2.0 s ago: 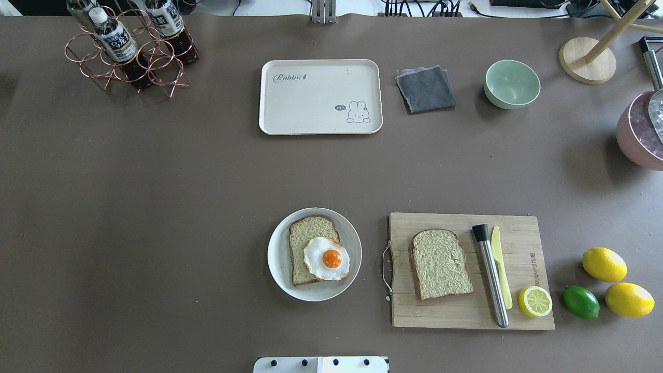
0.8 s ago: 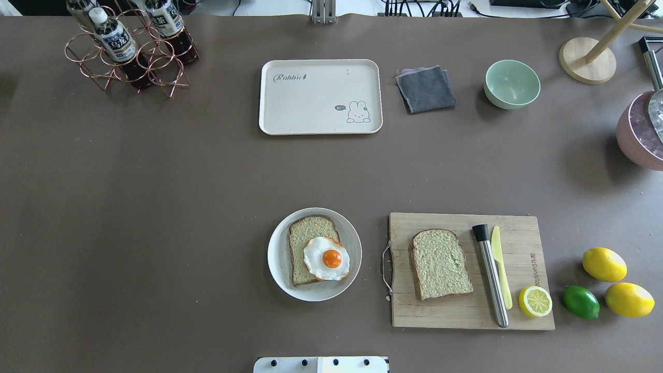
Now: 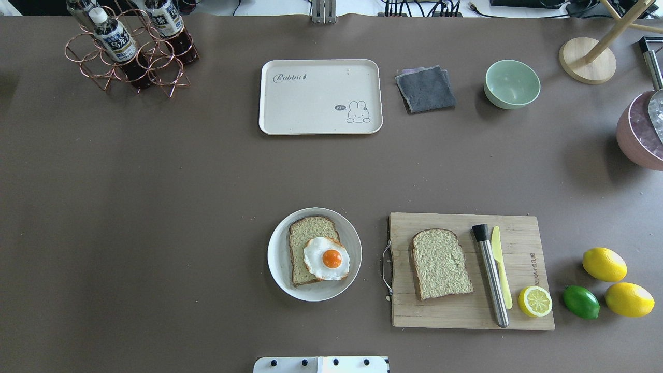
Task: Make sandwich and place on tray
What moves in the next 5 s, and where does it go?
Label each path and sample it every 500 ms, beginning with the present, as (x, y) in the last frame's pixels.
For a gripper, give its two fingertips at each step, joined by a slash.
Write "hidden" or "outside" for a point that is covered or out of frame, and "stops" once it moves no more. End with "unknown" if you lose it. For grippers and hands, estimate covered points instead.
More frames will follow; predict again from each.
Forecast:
robot's left gripper: outside outside outside outside outside outside outside outside outside outside/(26, 111) (69, 119)/(109, 110)
robot's right gripper: outside outside outside outside outside outside outside outside outside (652, 93)/outside (570, 97)/(606, 97)

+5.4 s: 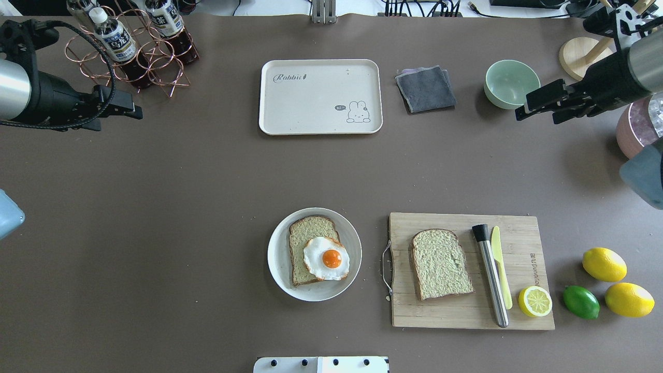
plain bread slice: (440, 264) (440, 264) (440, 264) (440, 264) (440, 264) (440, 264) (438, 265) (431, 266) (417, 256) (378, 246) (336, 240)
robot's right gripper: (516, 119)/(551, 122) (477, 175)/(510, 179) (449, 221)/(483, 221) (439, 241)/(467, 241) (444, 254)/(469, 253) (445, 259)/(468, 257) (446, 258)/(465, 257) (449, 257)/(451, 256) (441, 247)/(443, 247) (393, 228)/(395, 228) (357, 233)/(358, 233)

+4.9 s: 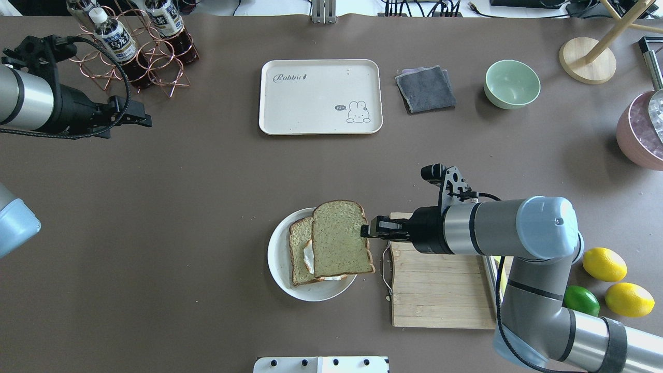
plain bread slice: (341, 239) (326, 243) (324, 254) (324, 257) (319, 259) stops
robot's left gripper: (110, 133)/(149, 123) (111, 133)/(150, 123) (112, 133)/(150, 123) (112, 133)/(149, 123) (112, 134)/(149, 124) (113, 134)/(150, 124) (115, 134)/(152, 124) (145, 147)/(181, 134) (184, 178)/(218, 164) (208, 210)/(242, 199) (226, 239)/(258, 231)
robot's right gripper: (364, 230)/(365, 231) (346, 236)/(348, 236) (342, 248)/(344, 248) (346, 250)/(348, 251) (338, 248)/(343, 249) (335, 240)/(347, 243) (335, 221)/(365, 229) (360, 185)/(389, 197) (390, 156)/(418, 171) (401, 144)/(428, 160) (409, 134)/(436, 152)

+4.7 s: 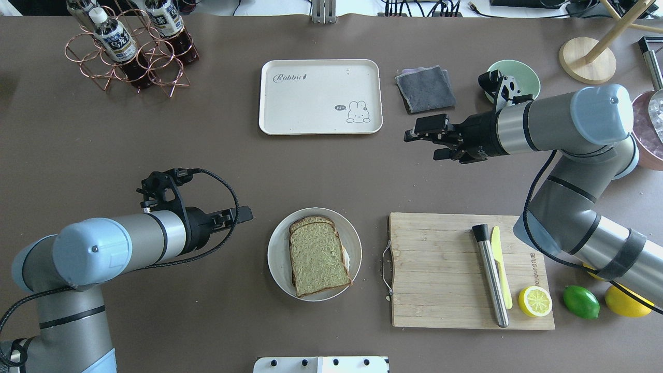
plain bread slice: (318, 260) (318, 260) (318, 260) (318, 260) (318, 260) (318, 260) (325, 249) (328, 240) (326, 212) (317, 155) (317, 105)
round white plate: (314, 254) (314, 254) (314, 254) (314, 254) (314, 254) (314, 254) (317, 249) (319, 241) (318, 214) (310, 160) (312, 111)
bread slice with brown crust: (315, 251) (315, 251) (315, 251) (315, 251) (315, 251) (315, 251) (319, 245) (320, 237) (318, 210) (309, 157) (311, 108)
robot's left gripper: (217, 225)/(250, 215) (233, 251)/(264, 244) (249, 259)/(277, 252) (255, 258)/(275, 252) (265, 256)/(280, 252) (269, 255)/(281, 251) (274, 252)/(276, 252) (276, 248)/(277, 247) (270, 224)/(271, 224) (262, 175)/(263, 175) (275, 130)/(276, 129)
robot's right gripper: (406, 138)/(433, 155) (409, 134)/(437, 151) (410, 133)/(437, 150) (410, 133)/(437, 150) (411, 133)/(438, 150) (413, 134)/(440, 151) (414, 134)/(441, 152) (414, 135)/(441, 152) (416, 135)/(443, 152) (421, 138)/(448, 155) (422, 139)/(449, 156)

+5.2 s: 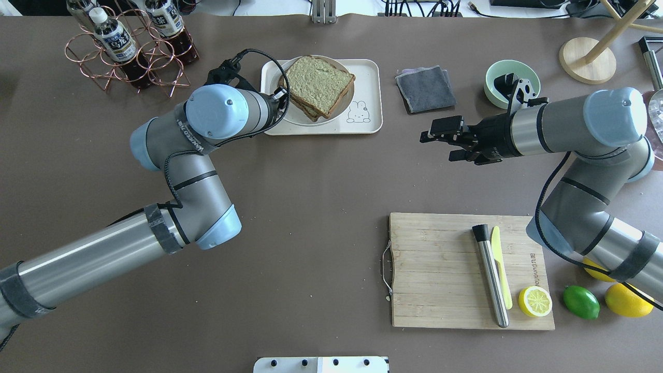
robot's left gripper: (277, 114)/(278, 114) (283, 104)/(284, 104) (286, 114)/(287, 113) (274, 118)/(293, 100) (242, 110)/(268, 86) (164, 112)/(199, 94) (35, 107)/(78, 95) outside outside outside outside
robot's right gripper: (422, 139)/(449, 156) (421, 138)/(448, 155) (420, 137)/(447, 154) (420, 135)/(446, 152) (428, 125)/(455, 143) (473, 105)/(501, 123) (574, 96)/(611, 102) outside outside outside outside

